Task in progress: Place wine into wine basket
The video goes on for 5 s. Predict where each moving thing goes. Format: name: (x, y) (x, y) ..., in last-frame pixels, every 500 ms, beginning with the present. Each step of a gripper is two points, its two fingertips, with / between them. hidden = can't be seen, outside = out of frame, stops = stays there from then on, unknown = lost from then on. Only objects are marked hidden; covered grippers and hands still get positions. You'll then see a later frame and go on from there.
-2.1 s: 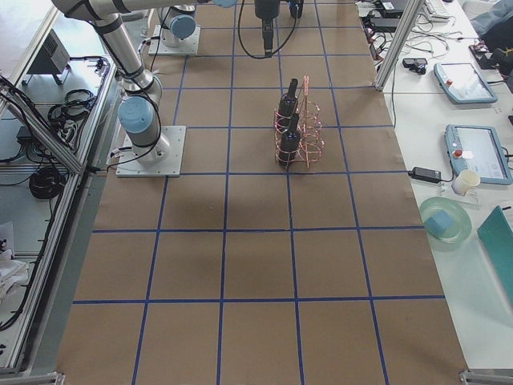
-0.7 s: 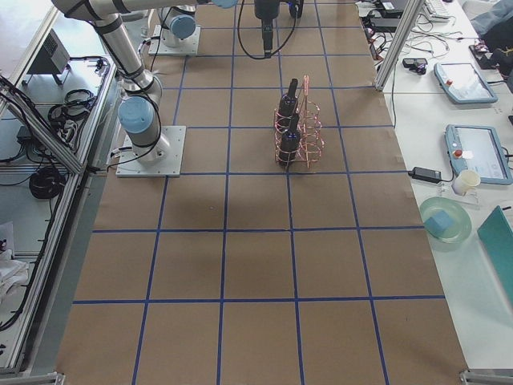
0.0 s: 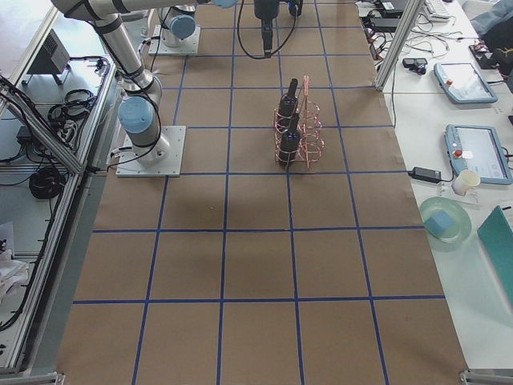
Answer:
dark wine bottle: (297, 2) (297, 5) (287, 18) (275, 32) (266, 43) (263, 48) (260, 50) stops
robot's left gripper: outside outside outside (275, 9)/(275, 13) (264, 19)/(264, 22) (263, 24)/(262, 28) (261, 27)/(261, 31) (262, 23)/(262, 30) outside/(274, 4) outside outside
robot's right gripper: (267, 43)/(267, 59) (267, 44)/(267, 59) (267, 44)/(267, 59) (267, 44)/(267, 59) (267, 44)/(267, 59) (267, 44)/(267, 59) (267, 44)/(267, 59) (267, 44)/(267, 59) (267, 42)/(267, 58) (264, 29)/(263, 43) (263, 12)/(259, 24)

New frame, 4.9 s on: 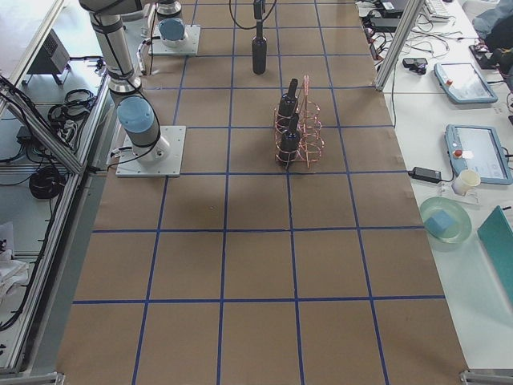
dark wine bottle: (259, 52) (259, 52) (259, 52) (259, 52) (259, 52) (259, 52) (259, 52) (260, 51) (263, 50) (267, 59) (271, 75)
robot's right gripper: (263, 14)/(260, 27) (262, 9)/(257, 21) (260, 19)/(255, 30) (260, 24)/(255, 35) (261, 25)/(258, 35) (261, 27)/(258, 36) (261, 29)/(259, 35) (261, 29)/(260, 34) (266, 23)/(264, 27) (269, 33)/(269, 38) (274, 50)/(275, 54)

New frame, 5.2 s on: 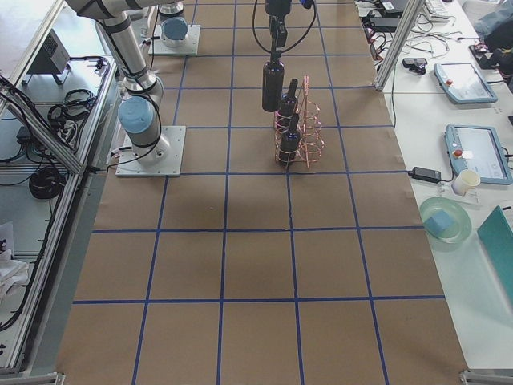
dark wine bottle: (273, 82) (280, 89) (287, 97) (291, 103) (292, 106) (291, 110) (291, 114) (290, 118) (290, 122) stops
robot's right gripper: (275, 55)/(277, 59) (283, 63)/(285, 69) (292, 70)/(294, 76) (294, 78)/(296, 83) (293, 80)/(295, 87) (291, 83)/(294, 89) (292, 89)/(295, 95) (292, 94)/(294, 100) (291, 98)/(294, 104) (290, 101)/(293, 107) (288, 92)/(295, 106)

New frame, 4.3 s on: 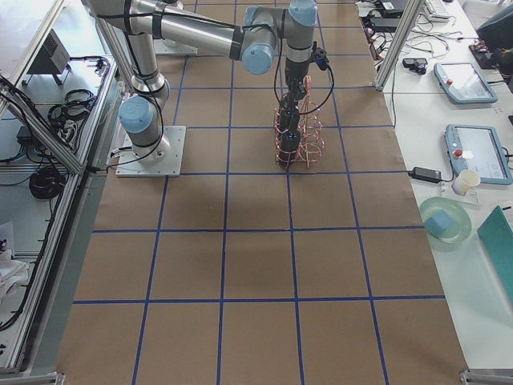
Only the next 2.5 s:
robot's right gripper: (290, 100)/(293, 106) (288, 97)/(294, 108) (286, 74)/(294, 91) (272, 43)/(273, 59) (265, 37)/(266, 53) (263, 38)/(265, 54)

